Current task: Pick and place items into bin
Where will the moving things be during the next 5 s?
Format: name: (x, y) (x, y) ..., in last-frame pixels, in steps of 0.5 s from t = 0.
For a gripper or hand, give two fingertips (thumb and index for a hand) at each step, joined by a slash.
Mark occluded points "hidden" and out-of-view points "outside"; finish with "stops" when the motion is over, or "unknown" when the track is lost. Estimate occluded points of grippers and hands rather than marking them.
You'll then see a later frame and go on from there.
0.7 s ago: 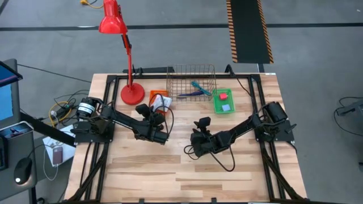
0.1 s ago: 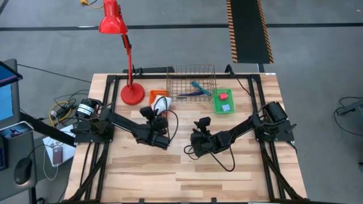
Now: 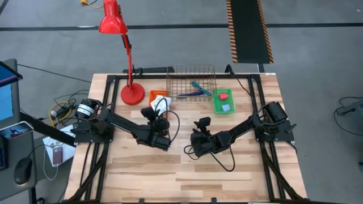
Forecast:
robot's left gripper: (159, 110)/(162, 113) (164, 111)/(166, 115) (164, 119)/(166, 122) (164, 124)/(165, 128) (179, 124)/(178, 130) (163, 108)/(163, 113) (149, 112)/(149, 117) (146, 112)/(146, 116) (144, 107)/(146, 111) (145, 108)/(146, 113) (145, 113)/(146, 118)
robot's right gripper: (193, 128)/(194, 122) (193, 128)/(194, 122) (186, 130)/(188, 124) (182, 137)/(182, 128) (195, 130)/(195, 120) (221, 124)/(219, 115) (229, 125)/(227, 116) (232, 127)/(230, 119) (228, 131)/(226, 123) (230, 134)/(227, 126) (230, 134)/(227, 126)

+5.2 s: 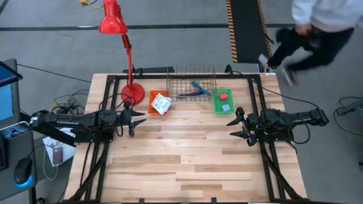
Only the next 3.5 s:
hand on the left: outside outside outside outside outside (1, 169)/(12, 164) (5, 168)/(18, 163) (12, 167)/(26, 161)
hand on the right: (310, 30)/(306, 35) (345, 92)/(338, 96) outside outside outside outside outside outside

